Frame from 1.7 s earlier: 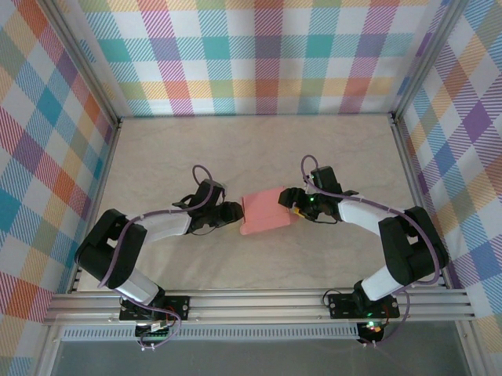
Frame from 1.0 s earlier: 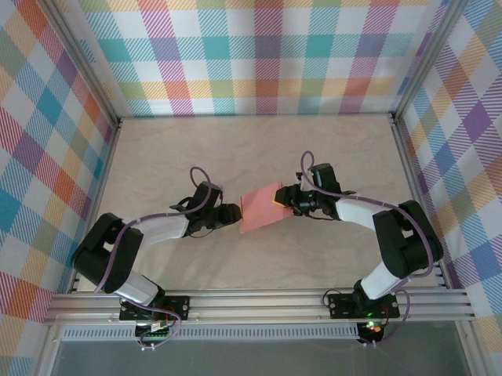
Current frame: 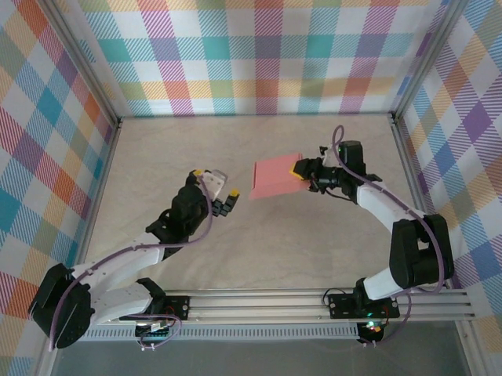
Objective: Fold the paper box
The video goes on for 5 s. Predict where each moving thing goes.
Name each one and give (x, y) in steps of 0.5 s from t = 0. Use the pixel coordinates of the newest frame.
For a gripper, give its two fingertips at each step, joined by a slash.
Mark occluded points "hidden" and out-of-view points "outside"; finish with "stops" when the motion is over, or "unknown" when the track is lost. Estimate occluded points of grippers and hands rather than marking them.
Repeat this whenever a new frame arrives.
pink paper box: (279, 175) (282, 174) (285, 172) (287, 171) (287, 171) (287, 171) (284, 180) (281, 200) (277, 220) (273, 229) (273, 229)
robot's left gripper: (206, 174)/(233, 189) (244, 175)/(259, 196) (256, 170)/(267, 186) (259, 173)/(266, 185) (261, 177)/(266, 185) (260, 178)/(265, 186) (260, 184)/(264, 193) (257, 199)/(260, 210) (248, 220)/(251, 232) (247, 226)/(249, 237) (247, 226)/(249, 238)
robot's right gripper: (290, 171)/(294, 178) (300, 164)/(303, 171) (300, 167)/(302, 175) (300, 167)/(302, 175) (300, 167)/(302, 175) (299, 165)/(302, 177) (306, 164)/(314, 180) (318, 174)/(333, 184) (304, 202)/(318, 194) (299, 215)/(304, 207) (297, 221)/(297, 220)

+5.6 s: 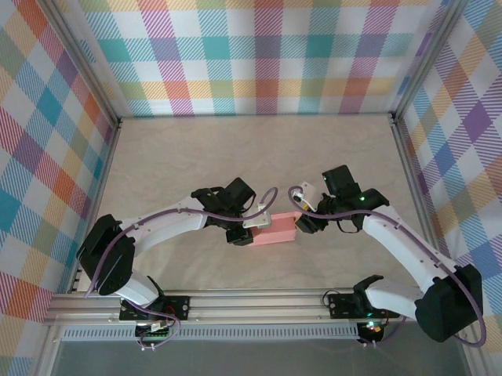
robot's left gripper: (247, 226)/(249, 238) (247, 226)/(249, 238) (248, 227)/(250, 238) (248, 227)/(250, 238) (250, 225)/(252, 236) (252, 223)/(255, 233) (254, 221)/(257, 231) (254, 221)/(257, 231) (251, 217)/(257, 235) (240, 196)/(258, 220) (242, 206)/(258, 218)
robot's right gripper: (297, 222)/(304, 210) (299, 218)/(300, 216) (299, 220)/(301, 217) (299, 217)/(299, 217) (299, 210)/(299, 210) (299, 208)/(299, 208) (301, 209)/(301, 209) (302, 213)/(302, 213) stops

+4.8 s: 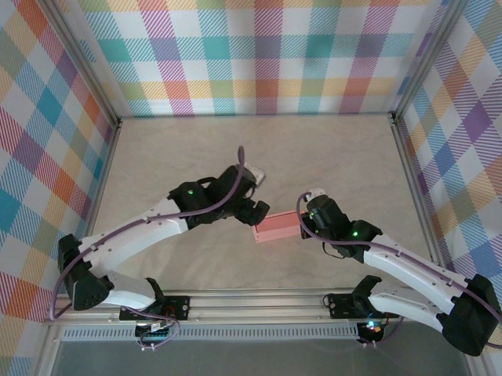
robot's left gripper: (238, 192)/(262, 207) (244, 213)/(255, 220) (245, 217)/(253, 222) (249, 218)/(253, 221) (249, 218)/(253, 221) (249, 219)/(252, 222) (251, 221)/(251, 221) (253, 219)/(253, 219) (256, 217)/(256, 217) stops

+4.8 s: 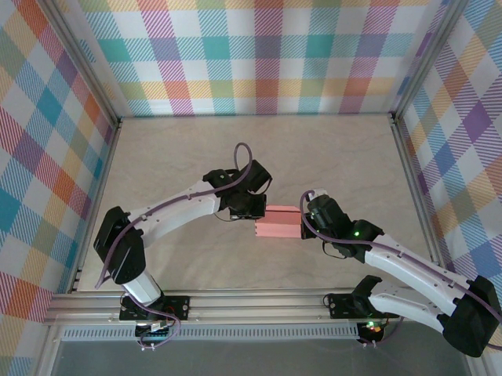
robot's left gripper: (257, 214)/(257, 214) (256, 214)/(256, 214) (255, 217)/(255, 217) (254, 218)/(254, 218) (254, 218)/(254, 218) (251, 219)/(253, 220) (247, 222)/(254, 223) (238, 220)/(260, 223) (242, 211)/(260, 207) (246, 219)/(258, 215) (250, 220)/(257, 218)
robot's right gripper: (304, 218)/(304, 218) (304, 218)/(304, 218) (304, 219)/(304, 219) (297, 222)/(309, 220) (295, 211)/(316, 213) (293, 208)/(308, 215) (293, 211)/(307, 219) (294, 208)/(312, 220) (298, 220)/(309, 234) (295, 224)/(301, 233) (297, 228)/(301, 232)

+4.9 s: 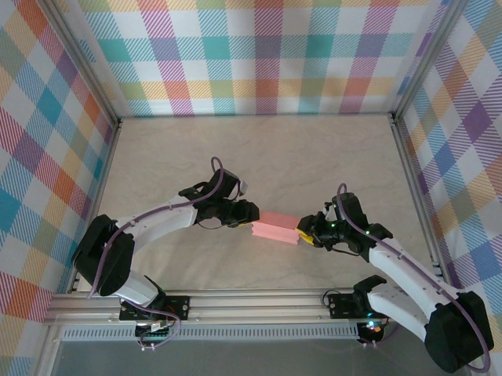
pink paper box: (277, 227) (278, 225) (278, 225) (279, 224) (279, 223) (278, 222) (278, 222) (279, 222) (280, 218) (282, 201) (282, 186)
robot's left gripper: (250, 220)/(257, 218) (253, 218)/(256, 217) (252, 218)/(257, 217) (253, 218)/(257, 217) (253, 218)/(257, 216) (240, 214)/(258, 209) (200, 193)/(227, 190) (194, 202)/(223, 200) (195, 203)/(224, 201) (193, 205)/(222, 203) (192, 209)/(220, 206)
robot's right gripper: (297, 228)/(301, 233) (298, 226)/(302, 231) (302, 222)/(304, 225) (302, 222)/(304, 225) (299, 221)/(301, 223) (295, 198)/(313, 199) (271, 217)/(283, 197) (273, 227)/(277, 214) (276, 223)/(278, 213) (277, 199)/(281, 189) (274, 191)/(278, 178)

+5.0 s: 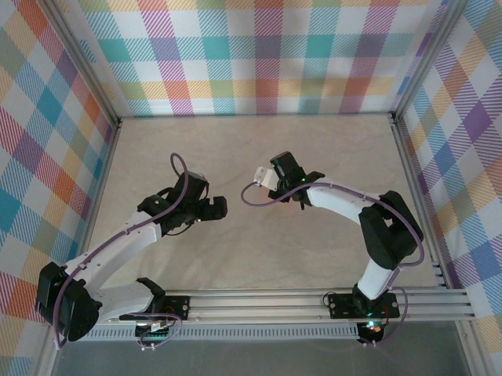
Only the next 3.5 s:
pink paper box: (282, 186) (282, 186) (282, 186) (282, 186) (277, 188) (274, 190) stops
robot's left gripper: (192, 209)/(220, 206) (192, 210)/(221, 207) (213, 204)/(237, 200) (257, 172)/(270, 169) (260, 177)/(268, 174) (249, 184)/(262, 181) (209, 171)/(234, 171) (163, 194)/(191, 195)
robot's right gripper: (274, 191)/(278, 178) (275, 196)/(283, 171) (295, 170)/(316, 167) (296, 183)/(307, 191) (290, 177)/(300, 184) (279, 178)/(294, 186) (308, 176)/(333, 177) (328, 186)/(354, 184)

